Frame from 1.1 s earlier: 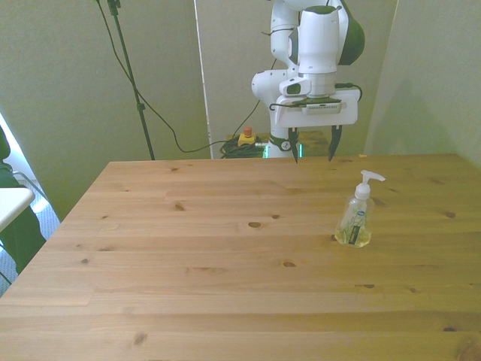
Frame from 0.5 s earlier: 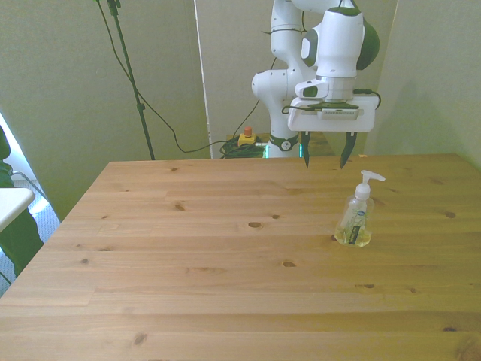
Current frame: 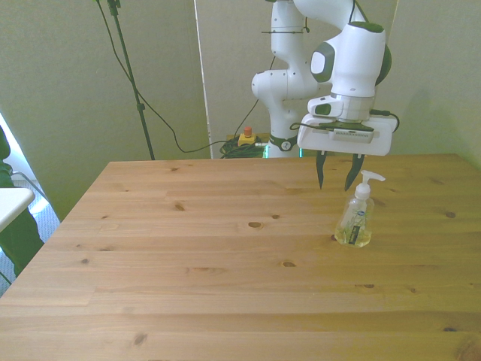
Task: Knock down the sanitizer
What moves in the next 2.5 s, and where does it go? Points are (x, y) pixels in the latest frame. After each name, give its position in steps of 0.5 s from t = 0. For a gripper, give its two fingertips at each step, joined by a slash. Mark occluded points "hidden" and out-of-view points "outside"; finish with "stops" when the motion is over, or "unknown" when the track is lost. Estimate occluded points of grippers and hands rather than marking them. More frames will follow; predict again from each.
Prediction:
clear sanitizer pump bottle: (356, 217) (356, 217) (363, 232) (382, 270) (387, 282) (387, 282)
gripper: (320, 183)/(345, 186) (335, 200)/(346, 202) (346, 208)/(358, 209) (350, 231)/(350, 231) (368, 248)/(368, 248) (366, 212)/(366, 212)

